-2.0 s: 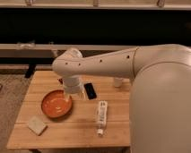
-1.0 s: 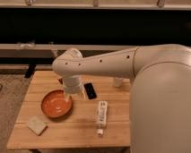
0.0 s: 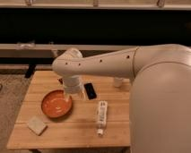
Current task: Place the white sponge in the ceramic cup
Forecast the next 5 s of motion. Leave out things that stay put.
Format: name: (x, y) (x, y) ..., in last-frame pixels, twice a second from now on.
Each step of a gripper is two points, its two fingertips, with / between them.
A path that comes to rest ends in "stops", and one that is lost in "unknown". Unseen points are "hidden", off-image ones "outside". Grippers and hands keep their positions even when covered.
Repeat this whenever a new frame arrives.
robot's right gripper: (67, 101)/(85, 99) (67, 101)/(85, 99) (60, 104)/(79, 100) (39, 121)/(59, 111) (20, 141)/(40, 124) (17, 148)/(34, 129) (20, 139)/(37, 123) (21, 137)/(37, 122) (23, 134)/(38, 119) (24, 132)/(39, 117) (27, 131)/(42, 117)

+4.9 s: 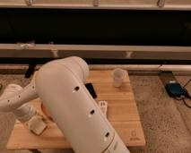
white sponge: (37, 126) (38, 126) (34, 119) (31, 113) (45, 94) (55, 85) (54, 85) (63, 81) (86, 79) (97, 75) (106, 72)
robot's right gripper: (27, 131)/(41, 116) (31, 130)/(40, 121) (30, 123)/(32, 122) (26, 111)/(27, 110) (41, 92)/(42, 91) (53, 81)/(54, 81) (52, 81)/(54, 81) (61, 78)/(62, 78) (83, 75)/(84, 75) (98, 71)/(99, 71) (105, 67)/(106, 67)

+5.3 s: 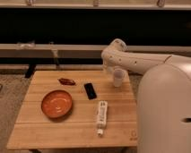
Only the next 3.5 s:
white sponge: (110, 70) (115, 71) (118, 72) (119, 73) (119, 74) stops
robot's right gripper: (109, 65)/(110, 65) (115, 66)/(116, 66) (118, 65)/(119, 65) (119, 67)/(121, 67) (114, 68)/(125, 68) (109, 68)/(127, 67) (109, 69)/(127, 68) (108, 67)/(126, 65)

